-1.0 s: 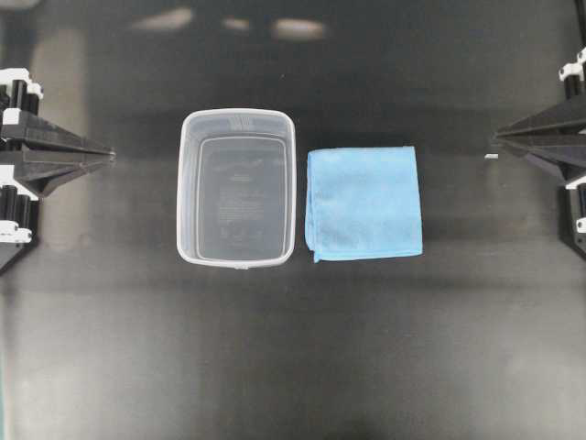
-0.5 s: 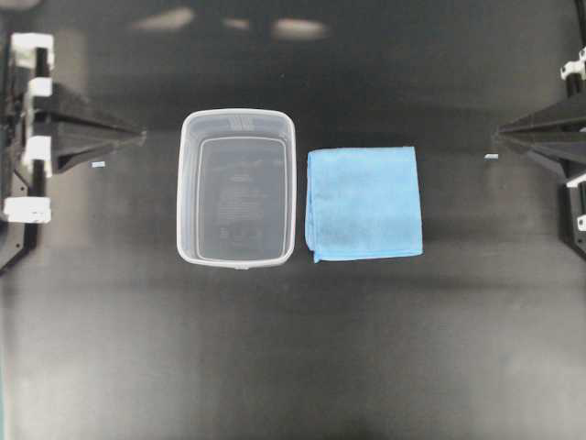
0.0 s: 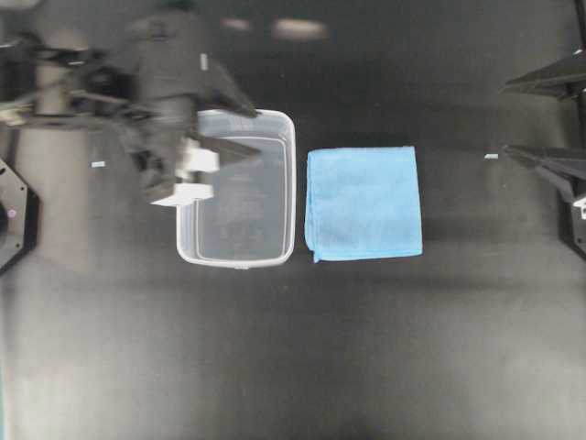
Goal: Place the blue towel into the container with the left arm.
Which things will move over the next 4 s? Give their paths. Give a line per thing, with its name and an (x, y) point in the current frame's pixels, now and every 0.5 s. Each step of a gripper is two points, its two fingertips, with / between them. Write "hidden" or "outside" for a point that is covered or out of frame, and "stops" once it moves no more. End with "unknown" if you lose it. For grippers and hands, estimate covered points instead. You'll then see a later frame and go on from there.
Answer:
blue towel: (363, 203) (364, 204) (366, 204) (369, 205) (373, 190) (293, 174) (252, 173) (251, 177) (256, 175)
robot's left gripper: (256, 106)/(258, 150) (363, 131)/(366, 196) (360, 180)/(359, 236) (366, 209)/(365, 218) (375, 170)/(375, 181) (244, 149)/(244, 159) (228, 158)/(228, 168) (228, 163)/(228, 172) (235, 161)/(235, 171)
robot's right gripper: (515, 159)/(510, 81) (536, 153)/(530, 73) (533, 155)/(528, 77) (534, 155)/(528, 77) (544, 153)/(538, 73) stops

